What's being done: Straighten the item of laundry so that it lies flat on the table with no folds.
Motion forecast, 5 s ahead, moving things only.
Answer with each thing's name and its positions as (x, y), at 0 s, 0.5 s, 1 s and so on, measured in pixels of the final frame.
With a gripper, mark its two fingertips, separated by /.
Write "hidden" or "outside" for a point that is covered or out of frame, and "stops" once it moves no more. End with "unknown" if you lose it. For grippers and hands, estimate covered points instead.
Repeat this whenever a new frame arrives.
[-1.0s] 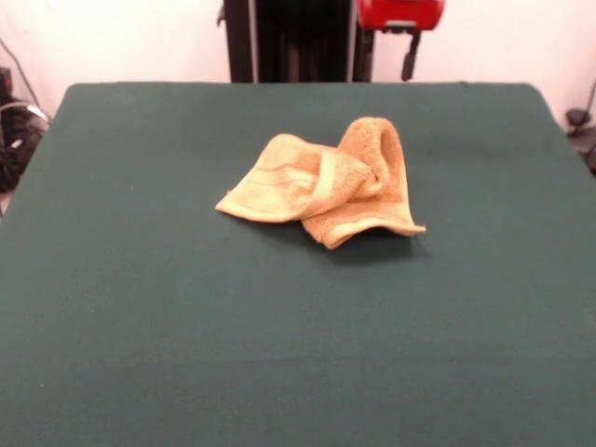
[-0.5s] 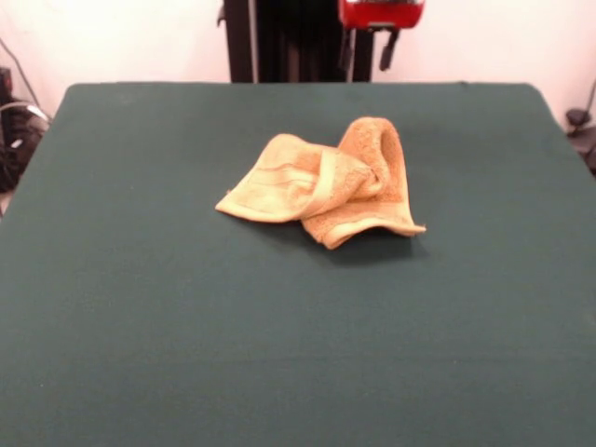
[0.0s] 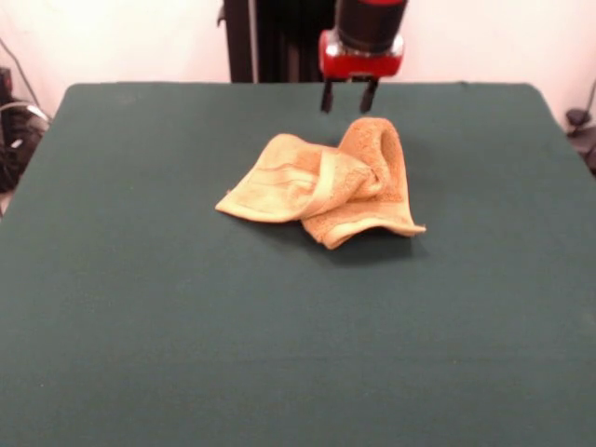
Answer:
gripper: (366, 106)/(338, 105) (359, 136)/(331, 135) (360, 145)/(332, 144) (361, 142)/(332, 140) (372, 99)/(341, 98) (374, 79)/(340, 76) (367, 114)/(329, 111) (360, 133)/(321, 130) (352, 153)/(315, 151) (346, 178)/(312, 176) (338, 184)/(321, 183)

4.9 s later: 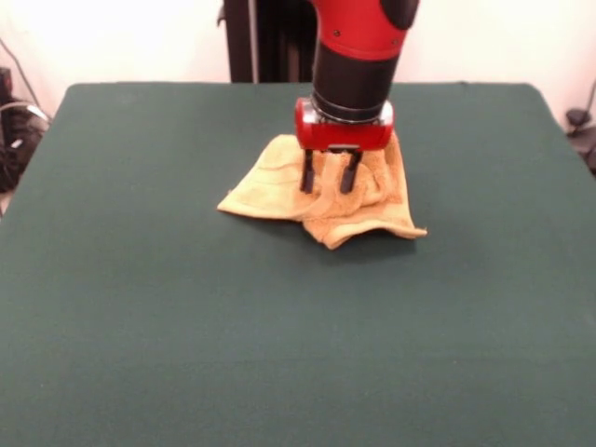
orange towel: (332, 185) (331, 184) (338, 176) (343, 168) (346, 156) (342, 124) (346, 109) (355, 113) (368, 105) (389, 89) (395, 95)
gripper: (340, 184)/(320, 183) (334, 179)/(334, 179) (347, 139)/(347, 139) (358, 105)/(358, 105) (355, 88)/(355, 88) (360, 25)/(360, 25) (368, 9)/(368, 9) (373, 27)/(373, 27) (398, 15)/(398, 15) outside outside

